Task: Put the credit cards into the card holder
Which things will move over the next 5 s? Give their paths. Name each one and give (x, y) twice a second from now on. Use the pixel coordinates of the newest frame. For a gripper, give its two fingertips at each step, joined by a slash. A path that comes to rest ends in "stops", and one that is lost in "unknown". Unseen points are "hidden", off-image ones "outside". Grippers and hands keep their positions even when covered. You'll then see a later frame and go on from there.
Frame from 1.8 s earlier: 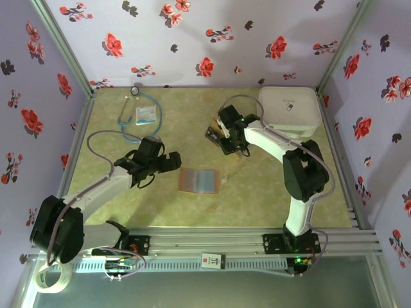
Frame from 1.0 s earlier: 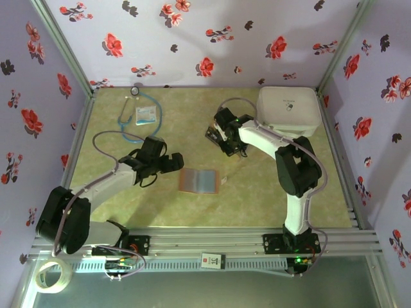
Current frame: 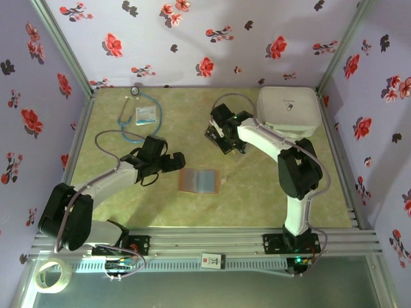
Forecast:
gold credit card: (229, 146) (218, 156) (204, 165) (200, 171) (202, 176) (205, 179) (206, 177) (204, 173) (204, 175) stops
robot's left gripper: (161, 166)/(181, 160) (160, 168)/(181, 163) (163, 173)/(185, 172) (163, 174)/(185, 174) (165, 178)/(188, 180) (163, 178)/(185, 181) stops
robot's right gripper: (229, 146)/(229, 146) (221, 150)/(221, 150) (210, 166)/(210, 166) (203, 172)/(203, 172) (205, 176)/(205, 176) (209, 178)/(209, 178) (210, 177)/(210, 177) (208, 172)/(208, 172) (208, 175)/(208, 175) stops

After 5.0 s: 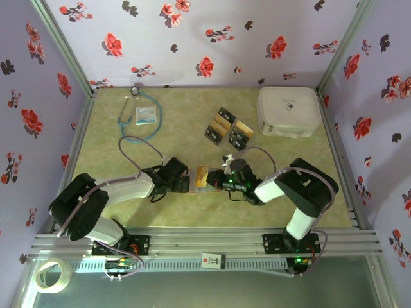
gold credit card: (202, 177) (202, 180) (202, 180) (201, 181) (200, 181) (200, 181) (200, 181) (200, 181) (198, 181) (195, 181) (193, 181)
robot's left gripper: (162, 181)/(184, 183) (162, 181)/(184, 183) (162, 181)/(184, 183) (162, 181)/(184, 183) (162, 181)/(184, 183) (161, 181)/(183, 183) (156, 179)/(178, 179) (155, 182)/(177, 182) (155, 181)/(178, 182) (156, 180)/(178, 181) (154, 177)/(177, 177)
robot's right gripper: (206, 177)/(206, 177) (206, 180)/(206, 180) (206, 181)/(206, 181) (205, 182)/(205, 182) (200, 179)/(204, 181) (203, 176)/(212, 177) (213, 174)/(214, 174) (210, 177)/(211, 177) (207, 177)/(207, 177) (202, 177)/(203, 177) (202, 177)/(203, 177)

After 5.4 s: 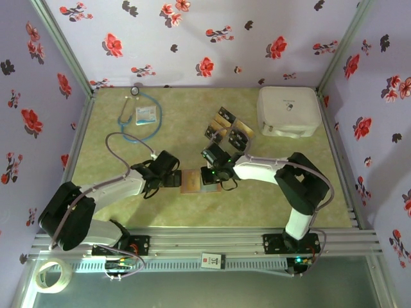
robot's right gripper: (205, 179)/(206, 179) (203, 176)/(204, 176) (202, 178)/(202, 178) (199, 178)/(200, 178) (195, 179)/(195, 179) (194, 172)/(195, 172) (198, 175)/(199, 175) (198, 177)/(199, 177) (199, 179)/(200, 179) (197, 179)/(198, 179) (205, 164)/(207, 164)

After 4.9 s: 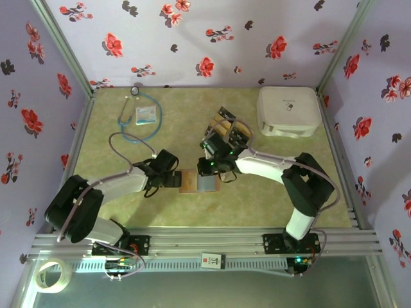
robot's left gripper: (153, 178)/(176, 178) (161, 172)/(183, 172) (174, 175)/(195, 178) (177, 174)/(199, 177) (177, 177)/(199, 181) (177, 178)/(198, 182) (177, 178)/(198, 182) (175, 177)/(197, 180) (152, 166)/(175, 163) (148, 172)/(171, 168) (150, 172)/(172, 168)
robot's right gripper: (201, 170)/(202, 170) (209, 166)/(210, 166) (210, 172)/(211, 172) (207, 173)/(208, 173) (206, 173)/(207, 173) (204, 170)/(211, 170) (203, 173)/(210, 173) (200, 172)/(206, 173) (185, 173)/(194, 174) (181, 174)/(190, 175) (192, 146)/(202, 145)

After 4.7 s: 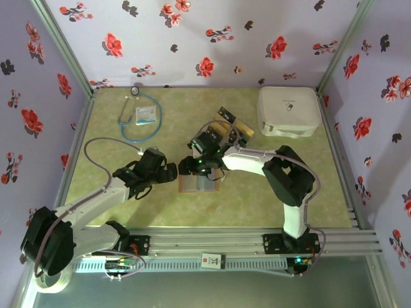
robot's right gripper: (182, 171)/(191, 172) (204, 130)/(215, 128) (211, 134)/(220, 130) (212, 135)/(220, 131) (212, 137)/(220, 132) (213, 136)/(218, 134) (213, 134)/(216, 132) (212, 134)/(216, 132) (213, 133)/(218, 131) (214, 136)/(219, 133) (215, 136)/(217, 134)

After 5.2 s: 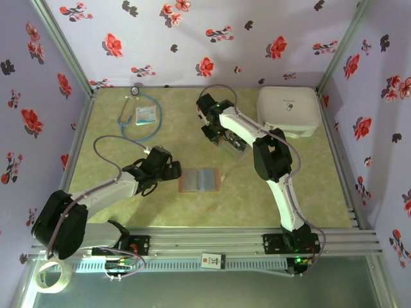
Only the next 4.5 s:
black credit card: (213, 135) (211, 132) (211, 129) (213, 135) (216, 147) (220, 160) (220, 164) (204, 170) (202, 173) (204, 174)
robot's left gripper: (153, 171)/(175, 167) (154, 168)/(176, 165) (155, 166)/(177, 163) (161, 162)/(183, 159) (166, 165)/(188, 163) (165, 174)/(186, 173) (169, 173)/(191, 173) (164, 177)/(186, 177) stops
robot's right gripper: (215, 135)/(216, 135) (214, 134)/(214, 134) (211, 132)/(211, 132) (218, 139)/(218, 139) (223, 152)/(223, 152) (223, 162)/(223, 162) (224, 166)/(224, 166) (209, 172)/(209, 172) (206, 174)/(206, 174) (208, 176)/(208, 176)

